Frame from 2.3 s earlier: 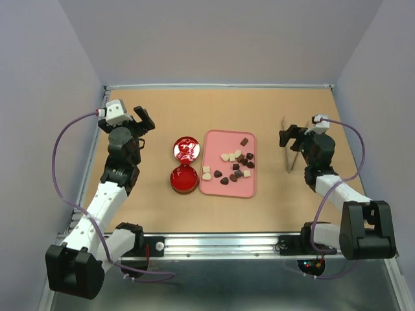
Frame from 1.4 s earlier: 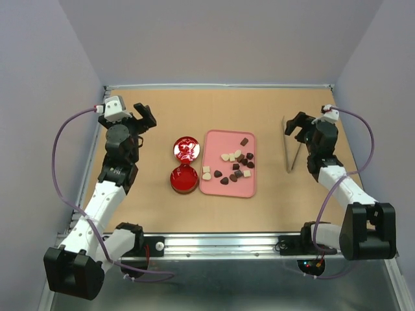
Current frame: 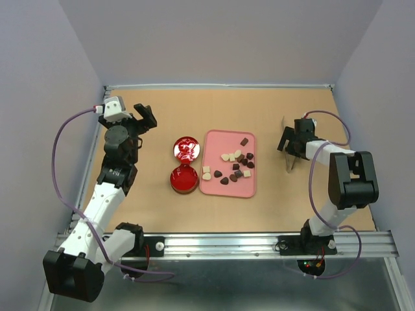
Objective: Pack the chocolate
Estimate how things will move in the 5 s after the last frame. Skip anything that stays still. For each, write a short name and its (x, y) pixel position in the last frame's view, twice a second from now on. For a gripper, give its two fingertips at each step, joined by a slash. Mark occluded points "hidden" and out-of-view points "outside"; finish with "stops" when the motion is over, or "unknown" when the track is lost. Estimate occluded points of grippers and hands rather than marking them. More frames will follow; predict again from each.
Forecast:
metal tongs: (292, 145) (289, 136) (272, 140) (260, 150) (258, 156) (255, 156) (253, 155) (246, 156) (238, 158) (228, 167) (218, 182)
brown rectangular chocolate: (244, 142) (244, 142) (244, 142) (244, 142) (244, 142) (244, 142) (244, 141) (231, 142) (218, 143) (202, 156) (191, 175)
robot's right gripper: (281, 148)/(299, 154) (284, 143)/(292, 145) (270, 143)/(277, 143) (257, 156)/(264, 155) (256, 157)/(264, 156) (253, 159)/(262, 158) (251, 159)/(260, 157) (252, 160)/(259, 159) (245, 158)/(251, 156) (224, 181)/(228, 177) (220, 189)/(224, 184)

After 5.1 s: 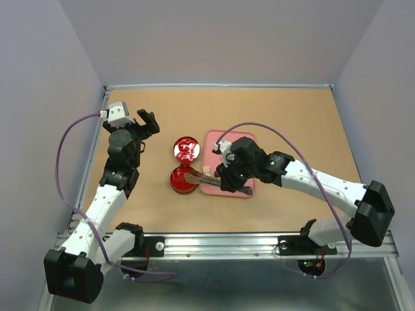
metal tongs: (217, 183) (217, 184) (221, 163) (227, 165) (227, 171) (228, 171) (229, 172) (227, 173) (213, 181) (212, 182) (211, 184)
brown rectangular chocolate: (189, 178) (189, 188) stops
white square chocolate: (206, 169) (206, 169) (206, 169) (206, 169) (206, 169) (208, 165) (210, 160) (207, 159) (185, 169) (183, 178) (180, 187)
robot's right gripper: (220, 189)/(224, 185) (219, 190)/(224, 183) (222, 172)/(227, 166) (228, 170)/(235, 166) (227, 177)/(235, 172) (226, 184)/(234, 179) (233, 187)/(239, 183) (230, 176)/(235, 172) (216, 187)/(220, 183) (213, 191)/(218, 185) (212, 191)/(219, 183)

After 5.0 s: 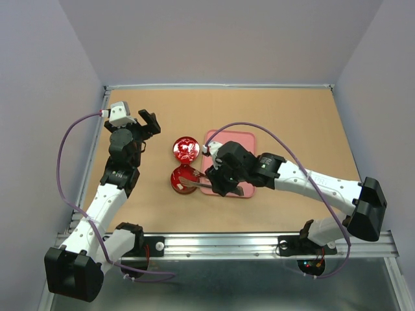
metal tongs: (211, 184) (218, 173) (225, 169) (228, 176) (228, 185) (230, 187) (231, 181) (215, 178) (210, 182) (213, 175) (226, 171)
white heart chocolate: hidden (208, 176) (208, 176) (208, 176) (208, 176) (210, 175) (213, 166) (190, 164) (191, 174) stops
robot's right gripper: (212, 191)/(219, 183) (218, 178)/(226, 172) (226, 174)/(234, 169) (226, 179)/(234, 174) (228, 190)/(236, 185) (231, 193)/(235, 190) (234, 185)/(238, 182) (217, 181)/(222, 178) (210, 187)/(217, 180) (212, 181)/(218, 176) (227, 178)/(234, 174)

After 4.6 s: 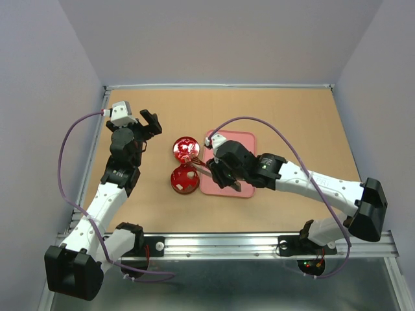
metal tongs: (214, 174) (228, 173) (236, 181) (235, 184) (231, 180) (221, 179) (209, 183) (207, 181) (217, 173) (235, 185) (243, 191)
dark heart chocolate: hidden (220, 173) (220, 173) (220, 172) (211, 166) (198, 166) (184, 174) (190, 181) stops
robot's right gripper: (214, 178)/(220, 173) (232, 182)/(239, 178) (235, 185)/(243, 180) (235, 189)/(241, 185) (237, 186)/(243, 183) (218, 185)/(223, 181) (210, 187)/(215, 182) (208, 187)/(216, 179) (216, 179)/(225, 173) (236, 189)/(245, 185) (242, 196)/(251, 192)

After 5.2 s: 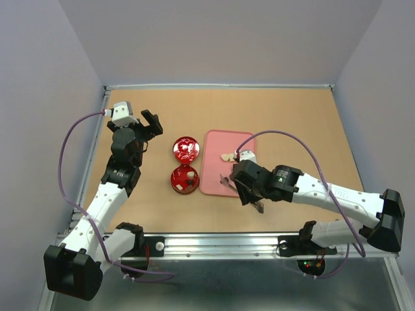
metal tongs: (243, 192) (241, 194) (240, 193) (225, 180) (218, 178) (214, 177) (218, 174) (232, 172) (237, 176) stops
dark heart chocolate: (224, 181) (224, 181) (225, 178) (204, 164) (190, 170) (181, 178) (176, 182) stops
robot's right gripper: (241, 197)/(251, 192) (239, 199)/(248, 195) (241, 197)/(246, 194) (226, 182)/(232, 179) (210, 188)/(215, 184) (208, 189)/(216, 182) (217, 174)/(225, 169) (230, 178)/(239, 174) (236, 183)/(245, 180) (239, 182)/(248, 179) (238, 180)/(246, 177)

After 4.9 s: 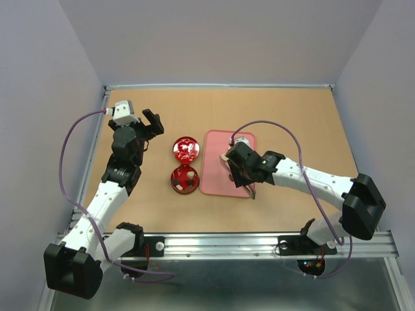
metal tongs: (238, 176) (236, 175) (224, 173) (209, 183) (209, 183) (216, 171) (238, 161) (240, 162) (241, 163) (231, 170) (210, 184)
white rounded chocolate: (225, 157) (223, 156) (204, 155) (185, 170) (184, 179) stops
white rectangular chocolate: hidden hidden hidden hidden hidden hidden hidden (231, 153) (231, 152) (217, 158) (187, 174)
robot's right gripper: (238, 180)/(246, 177) (239, 179)/(243, 178) (224, 178)/(229, 176) (212, 188)/(216, 185) (208, 187)/(215, 181) (214, 175)/(221, 170) (236, 165)/(244, 163) (239, 165)/(248, 163) (240, 167)/(245, 166) (235, 168)/(240, 166) (212, 189)/(216, 185)

